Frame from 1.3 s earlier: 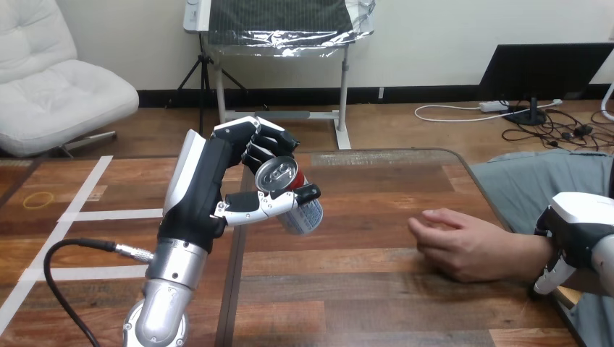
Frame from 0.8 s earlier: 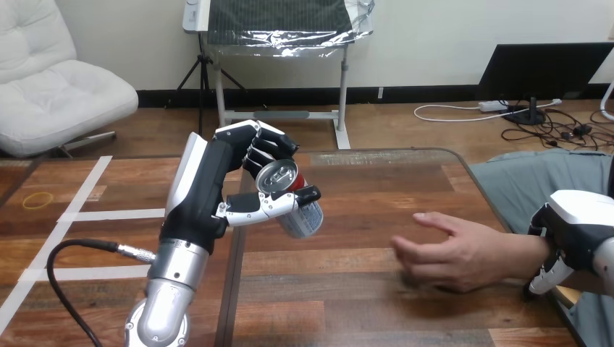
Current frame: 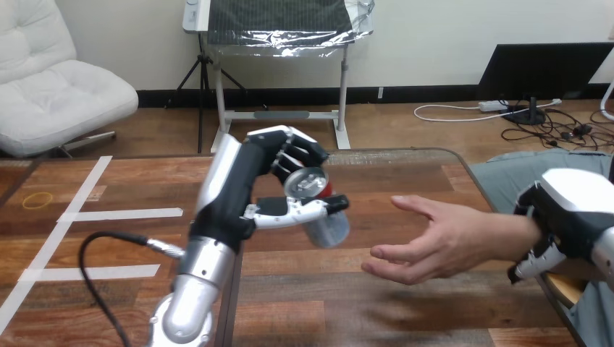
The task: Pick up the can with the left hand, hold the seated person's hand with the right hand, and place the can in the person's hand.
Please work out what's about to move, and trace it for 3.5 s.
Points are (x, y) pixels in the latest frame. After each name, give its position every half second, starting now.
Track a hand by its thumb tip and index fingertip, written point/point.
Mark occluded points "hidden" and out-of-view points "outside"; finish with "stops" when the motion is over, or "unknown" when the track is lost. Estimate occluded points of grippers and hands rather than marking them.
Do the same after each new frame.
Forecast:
red and silver can: (318, 207) (347, 202) (380, 189) (395, 180) (404, 176) stops
left robot hand: (346, 201)/(327, 156) (380, 199)/(361, 153) (417, 191)/(399, 143) (440, 185)/(422, 136) (455, 182)/(438, 132) (460, 184)/(443, 133) (460, 185)/(445, 133) (460, 195)/(460, 129)
right robot hand: (511, 279)/(516, 215) (498, 266)/(504, 201) (487, 259)/(492, 190) (483, 258)/(486, 186) (481, 257)/(483, 184) (480, 256)/(479, 183) (482, 256)/(471, 184) (487, 264)/(466, 175)
human hand: (390, 199)/(370, 251) (382, 195)/(360, 248) (389, 187)/(348, 230) (397, 184)/(354, 213) (401, 183)/(359, 206) (403, 184)/(361, 205) (405, 185)/(363, 205) (410, 181)/(363, 201)

